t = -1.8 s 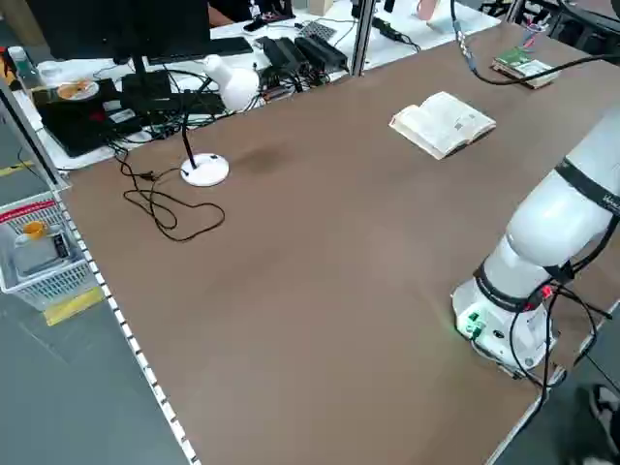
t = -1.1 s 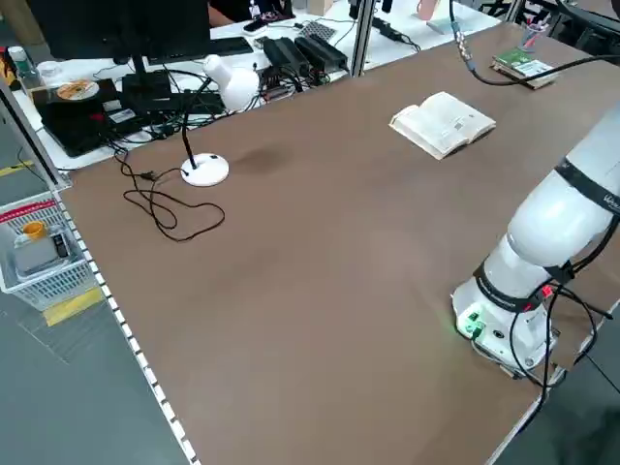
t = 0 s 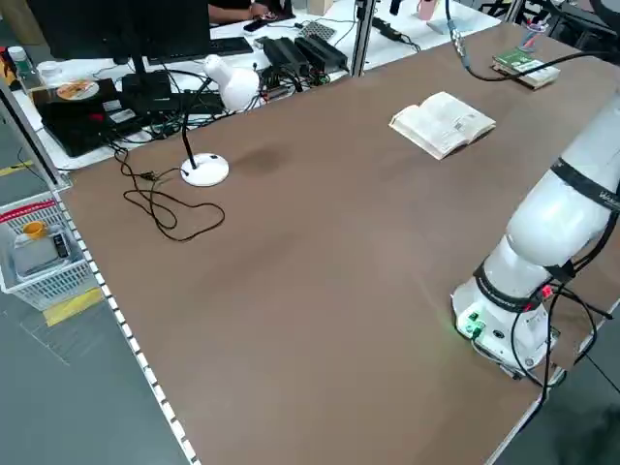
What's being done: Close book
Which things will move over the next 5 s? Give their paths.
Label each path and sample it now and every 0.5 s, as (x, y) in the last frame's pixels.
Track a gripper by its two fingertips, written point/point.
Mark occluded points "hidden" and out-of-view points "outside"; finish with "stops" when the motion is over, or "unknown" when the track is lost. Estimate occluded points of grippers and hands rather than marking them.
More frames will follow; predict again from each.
robot's left gripper: (395, 13)/(365, 17) (409, 14)/(379, 18) (413, 23)/(383, 26) (416, 27)/(386, 31) (421, 34)/(392, 38) (421, 40)/(392, 44) (419, 42)/(391, 47) (418, 48)/(390, 53) (418, 55)/(390, 61) (417, 62)/(389, 68) (420, 71)/(393, 76)
robot's right gripper: outside outside outside outside outside outside (525, 10)/(525, 10) (512, 26)/(512, 26) (504, 36)/(504, 35) (493, 49)/(493, 49) (484, 60)/(484, 60)

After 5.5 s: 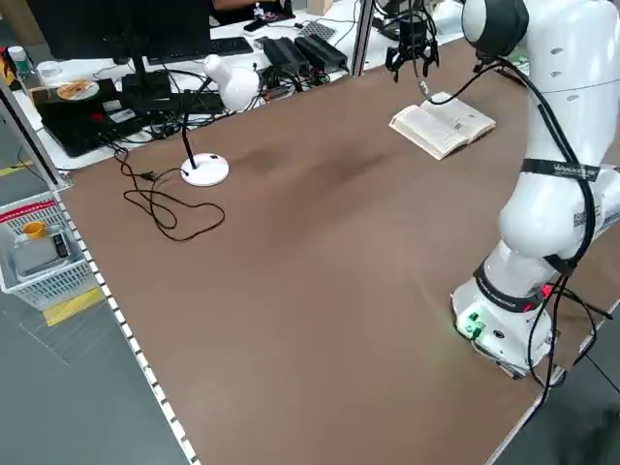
robot's left gripper: (423, 75)/(397, 81) (424, 81)/(397, 86) (428, 84)/(402, 90) (425, 89)/(399, 95) (427, 93)/(401, 99) (429, 93)/(403, 98) (428, 96)/(402, 100) (426, 96)/(400, 99) (426, 104)/(401, 106) stops
robot's right gripper: (477, 72)/(477, 72) (473, 81)/(473, 81) (469, 88)/(469, 88) (469, 92)/(469, 92) (467, 96)/(467, 96) (466, 100)/(466, 100) (465, 101)/(465, 101) (465, 102)/(465, 102) (464, 104)/(464, 104) stops

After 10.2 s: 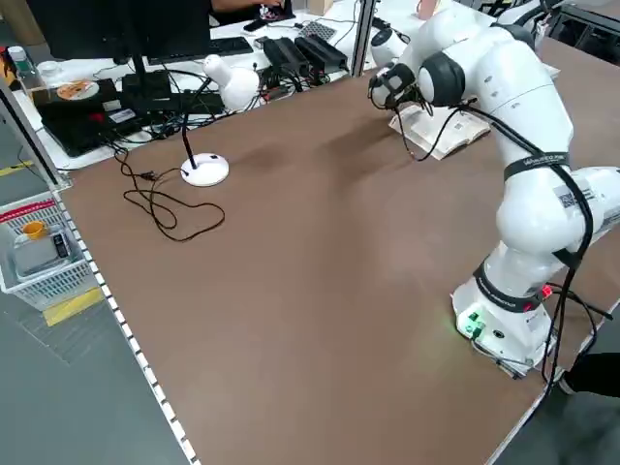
white paperback book: (443, 124) (443, 124) (443, 124) (443, 122) (444, 121) (445, 119) (446, 117) (448, 115) (450, 114) stops
robot's left gripper: (421, 107)/(397, 112) (421, 108)/(398, 113) (421, 110)/(398, 116) (422, 110)/(399, 116) (427, 110)/(404, 119) (429, 110)/(407, 119) (432, 107)/(410, 117) (433, 104)/(411, 115) (434, 102)/(411, 114) (434, 99)/(412, 112) (435, 96)/(413, 111)

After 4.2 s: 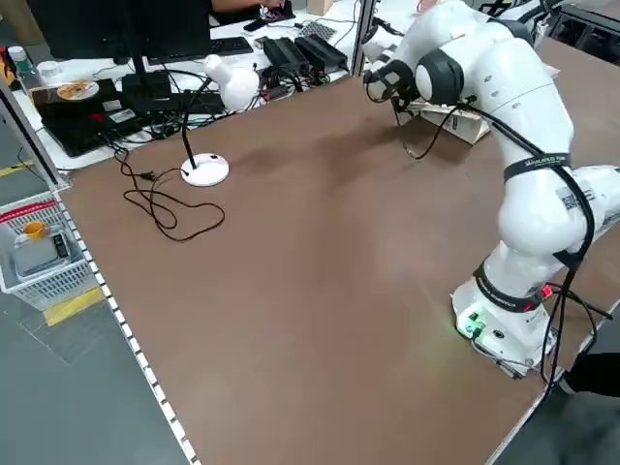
robot's left gripper: (434, 100)/(412, 113) (434, 98)/(412, 112) (434, 95)/(413, 110) (436, 90)/(415, 106) (439, 85)/(417, 103) (439, 84)/(419, 102) (442, 82)/(422, 101) (447, 81)/(427, 101) (452, 77)/(433, 99) (457, 74)/(439, 96) (461, 74)/(443, 96)

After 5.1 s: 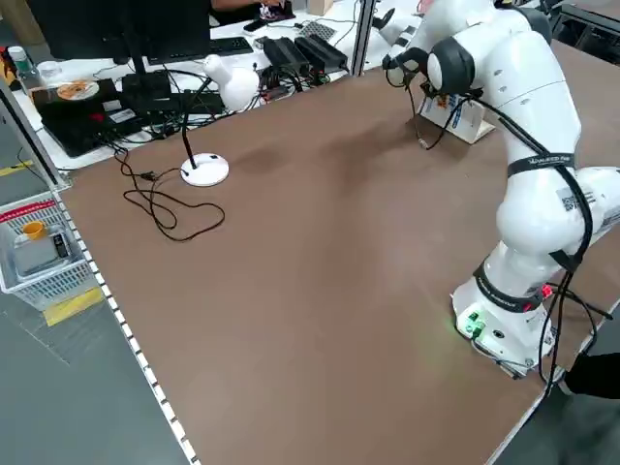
robot's left gripper: (461, 74)/(443, 96) (466, 66)/(448, 89) (467, 65)/(450, 88) (463, 61)/(444, 82) (455, 52)/(431, 69) (435, 39)/(409, 50) (420, 31)/(393, 38) (416, 24)/(388, 31) (398, 20)/(370, 26) stops
robot's right gripper: (463, 109)/(463, 109) (463, 109)/(463, 109) (463, 108)/(463, 108) (465, 107)/(465, 107) (470, 85)/(469, 85) (473, 75)/(473, 75) (478, 71)/(478, 71) (484, 53)/(484, 53) (493, 43)/(491, 44) (500, 34)/(496, 38) (505, 21)/(500, 25)

